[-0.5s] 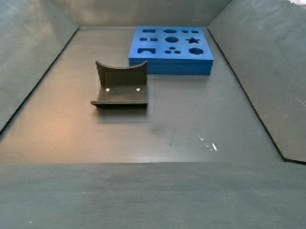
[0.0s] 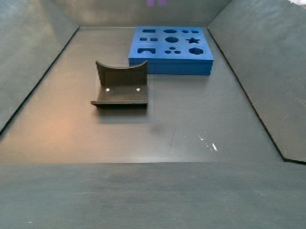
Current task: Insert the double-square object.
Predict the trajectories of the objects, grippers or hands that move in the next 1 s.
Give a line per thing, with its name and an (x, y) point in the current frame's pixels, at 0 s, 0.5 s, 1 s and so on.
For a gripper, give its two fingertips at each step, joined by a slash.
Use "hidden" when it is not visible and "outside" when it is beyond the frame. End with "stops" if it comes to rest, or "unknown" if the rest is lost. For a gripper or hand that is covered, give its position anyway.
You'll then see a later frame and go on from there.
purple double-square object: (156, 1) (153, 12) (148, 21)
robot gripper: outside (141, 8)/(164, 7) (136, 19)/(158, 18)

